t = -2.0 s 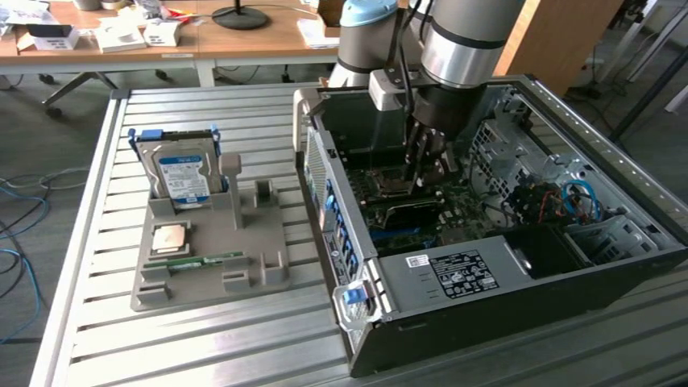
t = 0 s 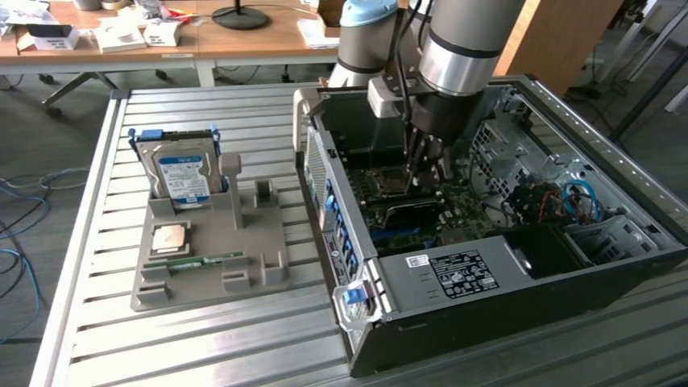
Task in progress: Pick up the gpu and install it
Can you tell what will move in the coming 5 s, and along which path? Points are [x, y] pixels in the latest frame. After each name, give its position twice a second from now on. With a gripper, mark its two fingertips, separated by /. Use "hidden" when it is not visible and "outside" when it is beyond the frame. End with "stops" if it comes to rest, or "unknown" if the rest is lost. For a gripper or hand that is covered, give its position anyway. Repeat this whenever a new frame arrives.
gripper: [411, 189]/[412, 189] [411, 190]/[411, 191] [408, 190]/[409, 190] [405, 190]/[405, 191] [403, 193]/[404, 194] [402, 196]/[403, 196] [402, 196]/[402, 197] stops

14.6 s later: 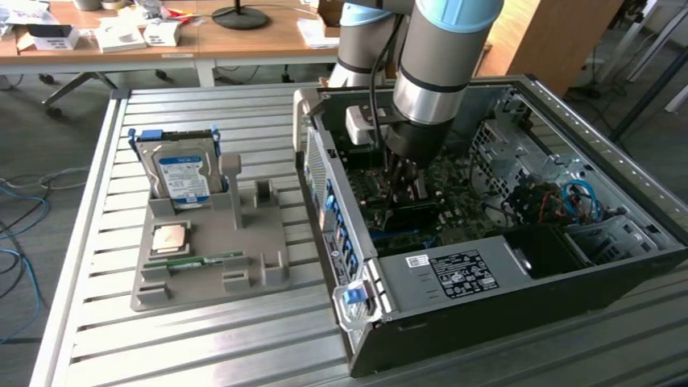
gripper: [393, 204]/[393, 204] [393, 204]/[393, 204] [393, 204]/[393, 205] [393, 204]/[393, 205] [393, 204]/[393, 204] [394, 201]/[394, 201] [395, 197]/[395, 197] [397, 192]/[397, 192] [399, 185]/[399, 185] [401, 177]/[401, 177] [403, 171]/[403, 171]

